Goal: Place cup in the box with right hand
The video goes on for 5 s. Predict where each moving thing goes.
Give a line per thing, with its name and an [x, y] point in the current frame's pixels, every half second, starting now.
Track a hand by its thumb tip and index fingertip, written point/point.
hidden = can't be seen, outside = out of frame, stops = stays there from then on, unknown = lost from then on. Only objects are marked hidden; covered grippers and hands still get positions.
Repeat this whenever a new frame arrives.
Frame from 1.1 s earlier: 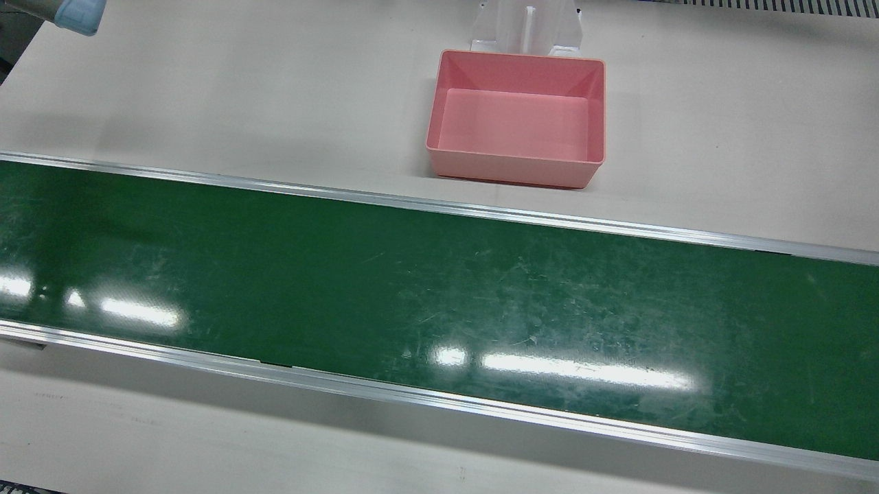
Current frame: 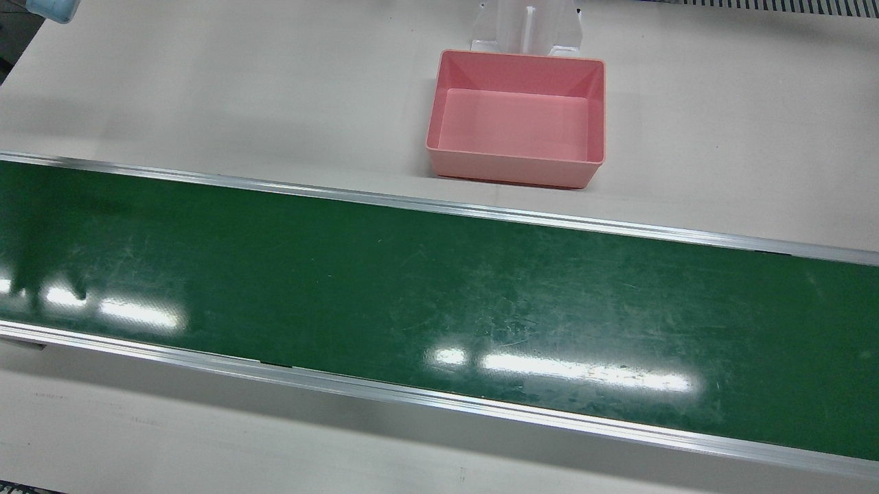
light blue cup: hidden hidden [865, 360] [801, 344] [736, 328] [661, 314] [575, 301] [476, 288] [378, 275] [318, 266] [264, 253]
five-fingered robot hand: outside outside [142, 219]/[84, 302] [176, 224]/[120, 307] [210, 230]/[156, 311] [237, 227]/[181, 312] [254, 218]/[197, 311] [257, 219]/[203, 311] [259, 220]/[208, 310] [262, 214]/[215, 306] [250, 212]/[208, 291]

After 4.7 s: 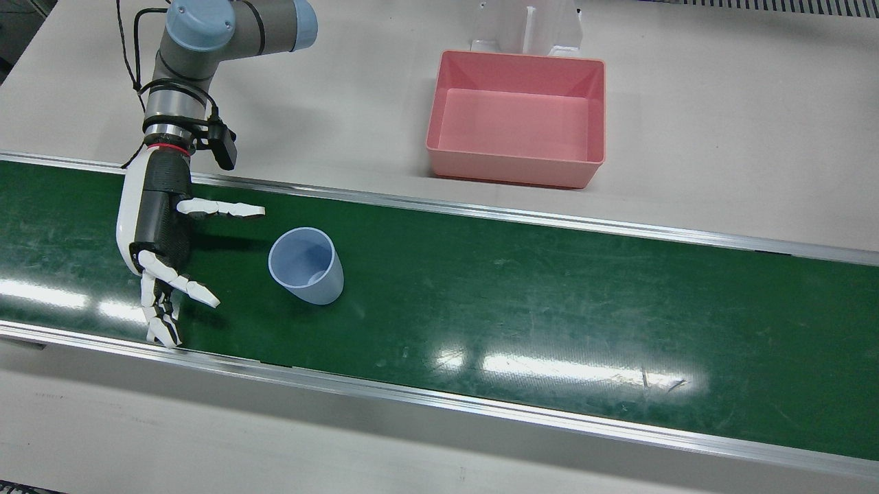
light blue cup: [306, 265] [240, 246] [173, 227] [254, 165] [351, 97] [429, 61] [463, 95] [491, 104] [500, 103] stops
five-fingered robot hand: [264, 210]/[218, 303] [243, 213]/[202, 284] [222, 215]/[186, 264] [299, 153]/[278, 201] [388, 82]/[382, 133] [456, 36]/[460, 92] [480, 43]/[483, 107] [487, 32]/[491, 109] [369, 55]/[351, 143] [212, 93]/[162, 192] [118, 115]/[49, 221]

